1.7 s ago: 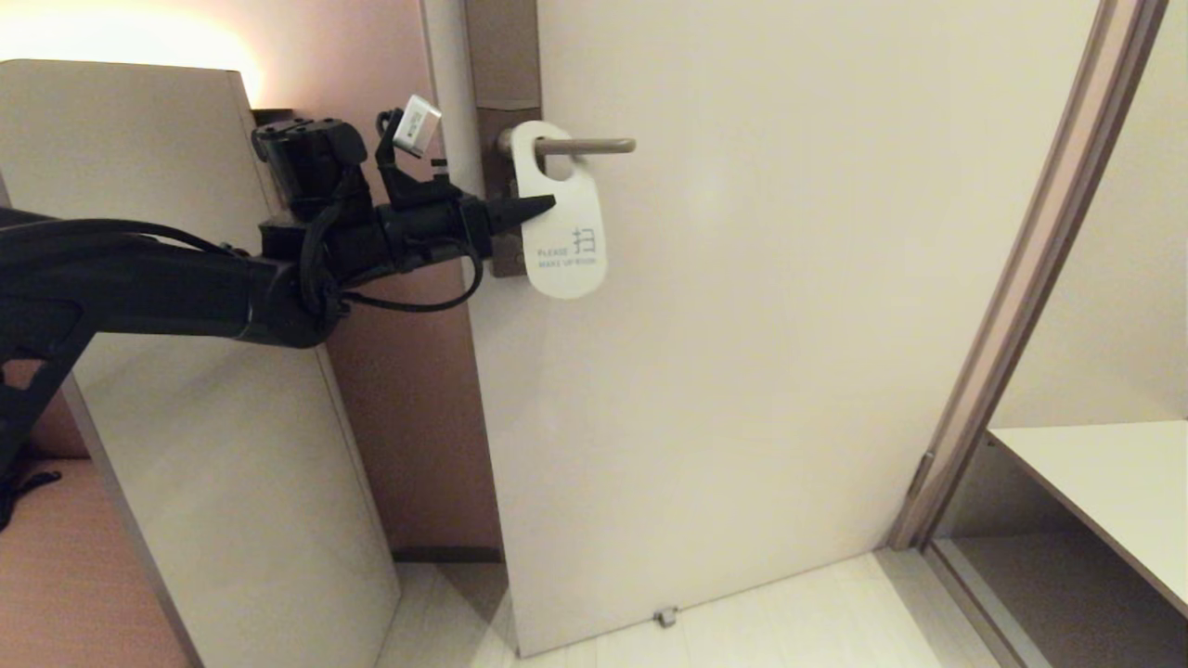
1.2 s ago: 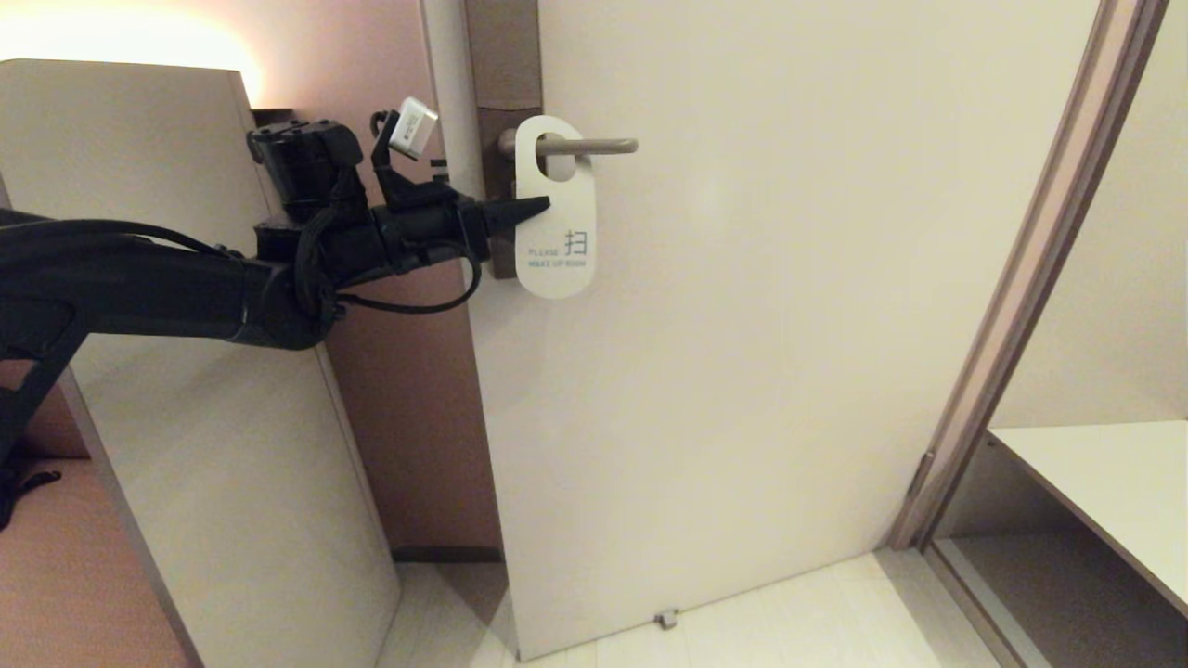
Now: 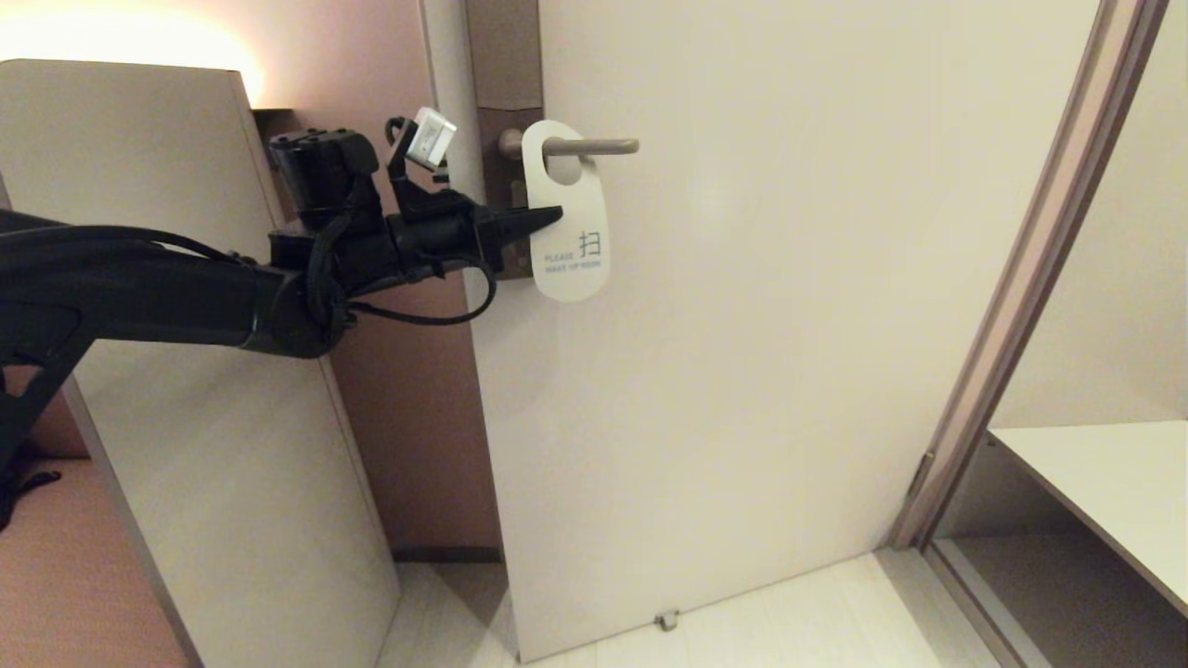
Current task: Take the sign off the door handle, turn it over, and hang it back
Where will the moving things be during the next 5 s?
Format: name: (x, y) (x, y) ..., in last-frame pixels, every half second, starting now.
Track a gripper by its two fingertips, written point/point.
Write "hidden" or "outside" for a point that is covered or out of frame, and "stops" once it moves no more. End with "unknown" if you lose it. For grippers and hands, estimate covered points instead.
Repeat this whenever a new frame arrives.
white and blue door hanger sign: (566, 215) (573, 210) (579, 207) (585, 205) (592, 197) (597, 194) (601, 189) (607, 184) (613, 179) stops
robot's left gripper: (561, 217)/(562, 218) (567, 211)/(568, 212) (571, 212)/(572, 212) (577, 210)/(578, 211) (591, 203)/(592, 204) (589, 206)/(590, 206) (599, 206)/(600, 206) (605, 206)/(606, 206) (616, 205)/(618, 205) (629, 207)/(630, 208) (630, 207)/(631, 207)

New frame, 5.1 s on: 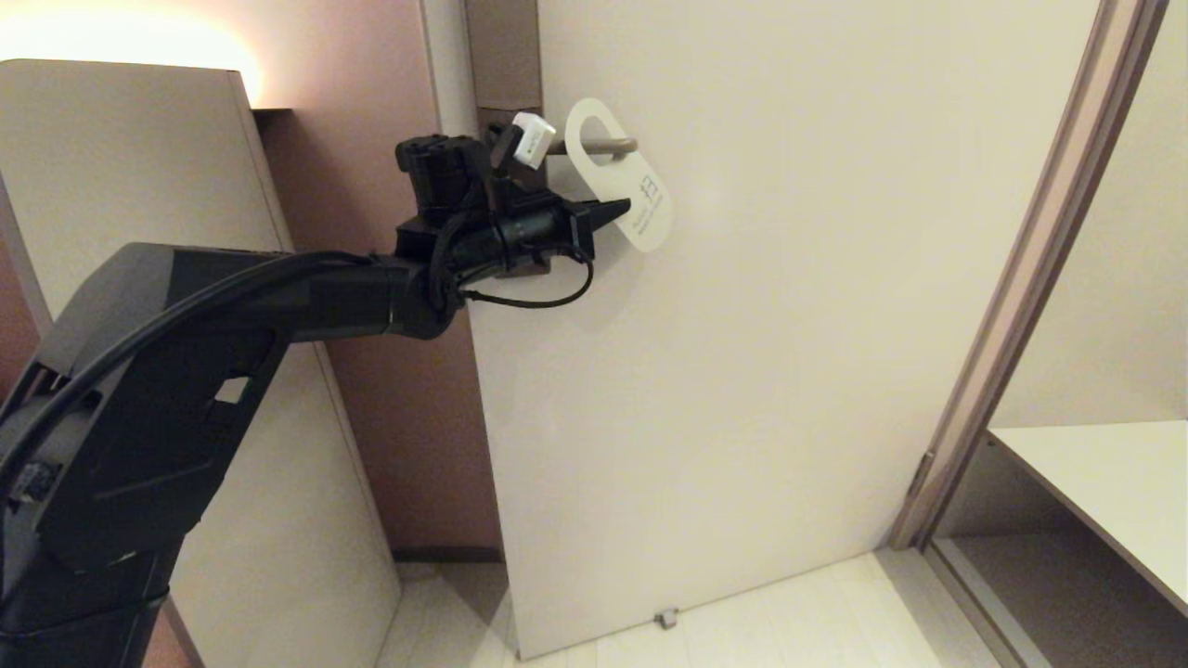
white and blue door hanger sign: (620, 178) (630, 185) (621, 183) (603, 182) (587, 183) (578, 188) (569, 193) (560, 197) (551, 199) (544, 202) (545, 208)
robot's left gripper: (630, 207)/(631, 207) (646, 208)/(647, 209) (633, 209)/(634, 209) (598, 213)/(599, 214) (592, 208)/(593, 208) (592, 202)/(593, 202) (575, 209)/(576, 209) (540, 217)/(541, 218) (535, 213)/(536, 213) (524, 212)/(542, 224) (507, 226)/(542, 249)

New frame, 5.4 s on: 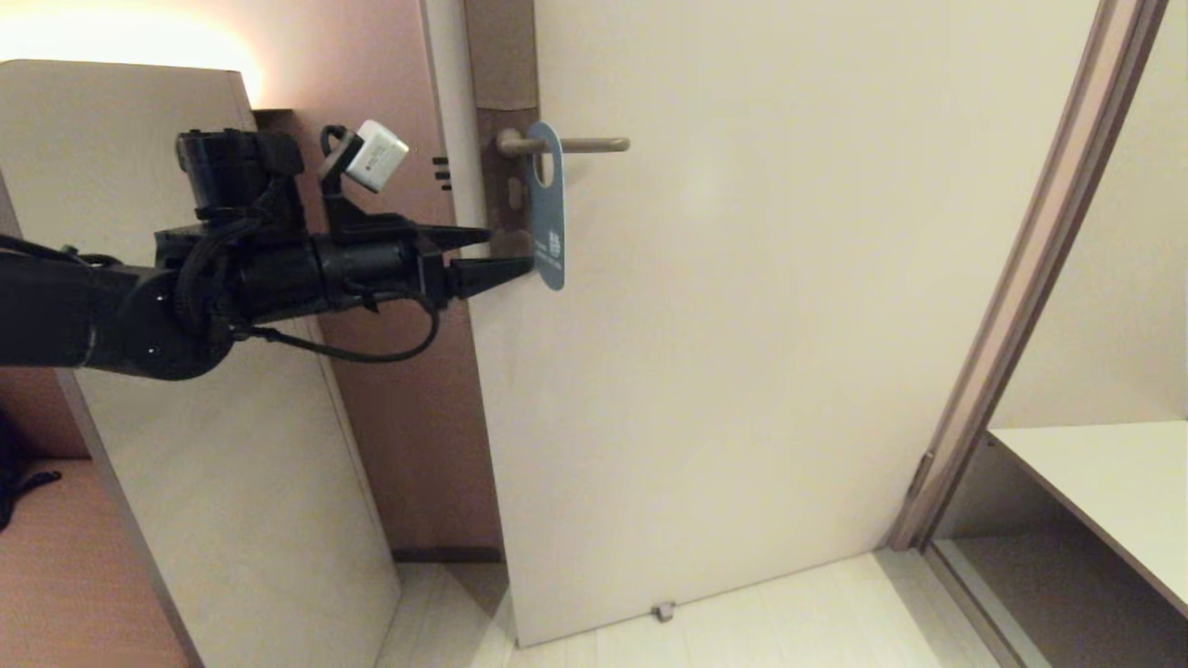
robot's left gripper: (484, 238)/(527, 268) (423, 244)/(480, 282) (340, 264)/(408, 306) (323, 275)/(329, 278) (349, 258)/(351, 259) (456, 223)/(458, 224) (546, 200)/(548, 200) (604, 223)/(606, 223) (594, 234)/(596, 235) (572, 224)/(573, 225) (544, 238)/(546, 239)

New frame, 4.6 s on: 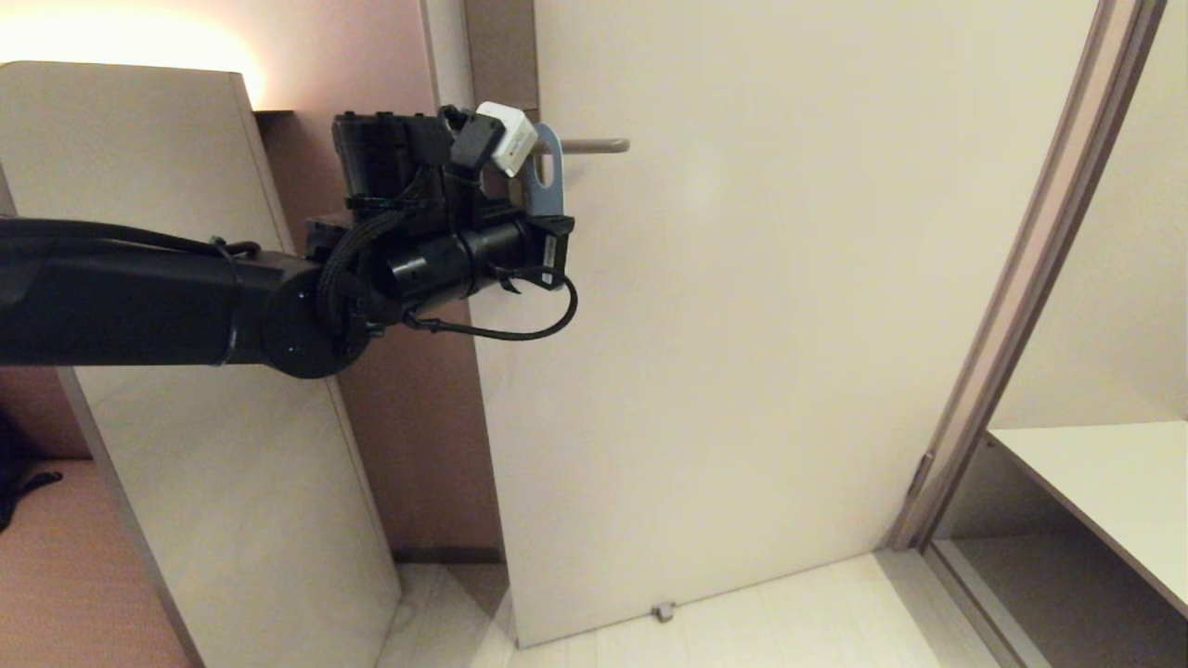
white and blue door hanger sign: (548, 210) (548, 210) (548, 210) (548, 210) (548, 210) (548, 210) (548, 210) (546, 210) (536, 209) (526, 208) (518, 206)
robot's left gripper: (566, 226)/(568, 226) (542, 236)/(544, 237) (560, 230)/(561, 230) (577, 228)/(578, 229) (593, 236)/(595, 237) (600, 235)/(602, 236) (610, 242)/(611, 242) (608, 231)/(610, 232) (571, 222)/(572, 223) (548, 221)/(549, 222) (505, 211)/(506, 212)

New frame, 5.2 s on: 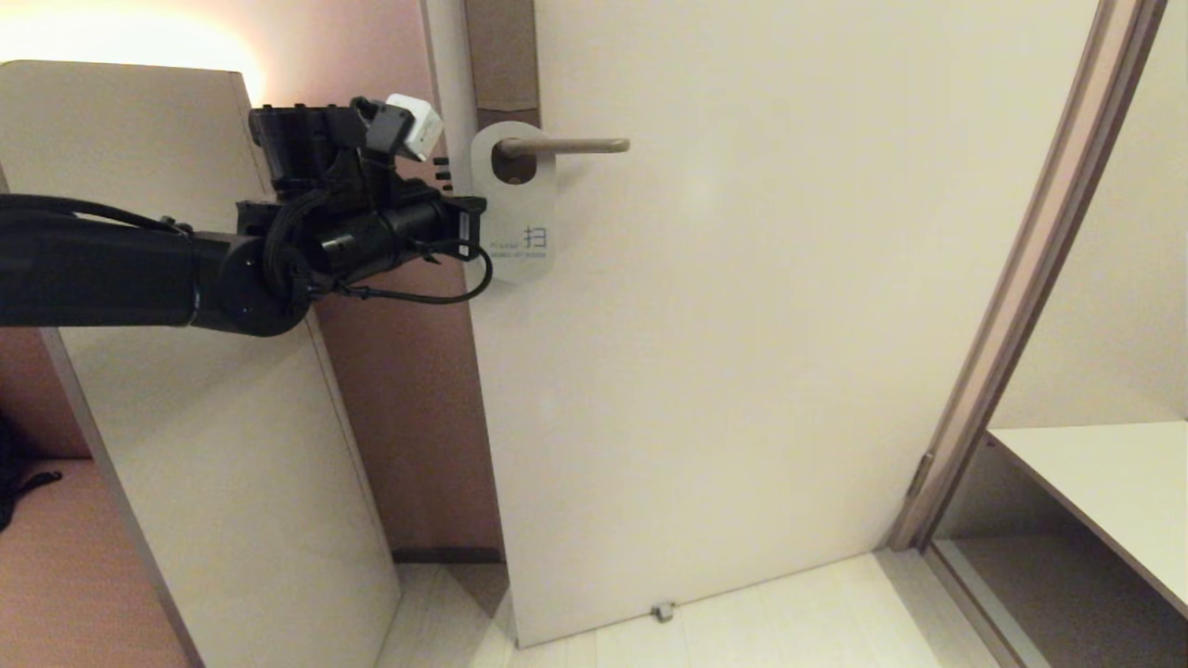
robot's left gripper: (480, 206)/(482, 207) (459, 225)/(461, 226) (433, 211)/(435, 211) (379, 220)/(381, 220) (357, 215)/(358, 215) (415, 194)/(416, 195) (439, 212)/(440, 212) (447, 243)/(448, 243) (444, 246)/(458, 250) (446, 222)/(473, 231) (457, 219)/(484, 231)

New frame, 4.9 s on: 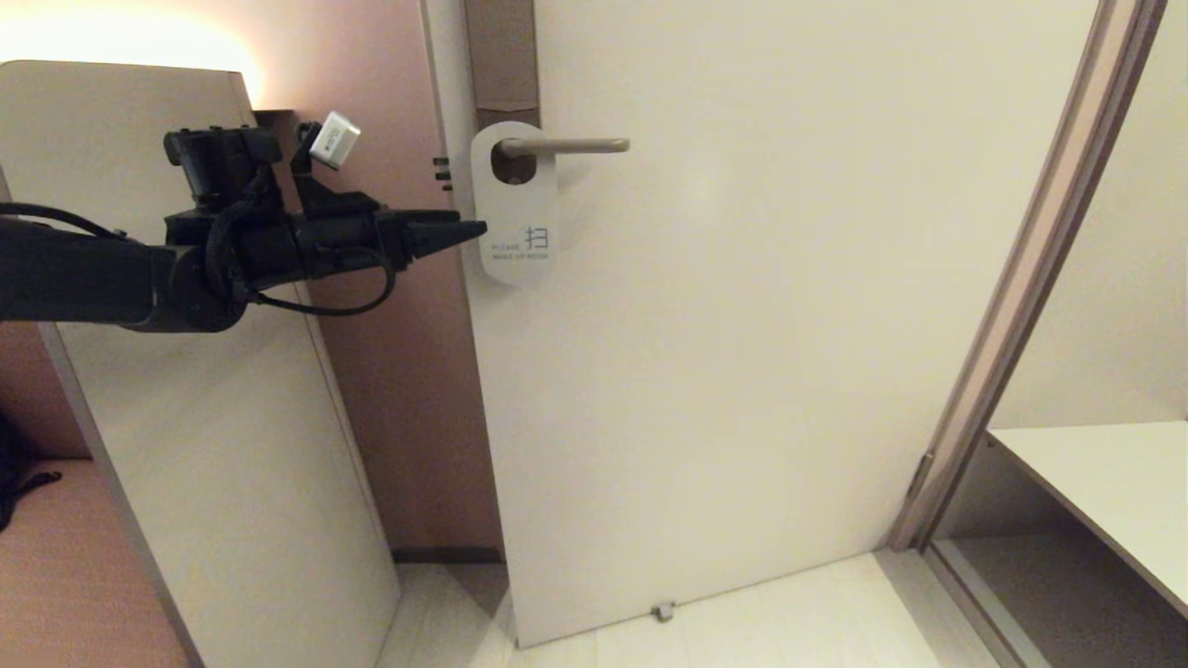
robot's left gripper: (455, 219)/(482, 231) (466, 216)/(495, 230) (486, 223)/(515, 238) (500, 229)/(529, 245) (522, 225)/(552, 243) (528, 225)/(558, 243) (529, 222)/(561, 240) (531, 222)/(564, 240) (535, 222)/(560, 236) (543, 225)/(545, 225) (538, 212)/(539, 213)

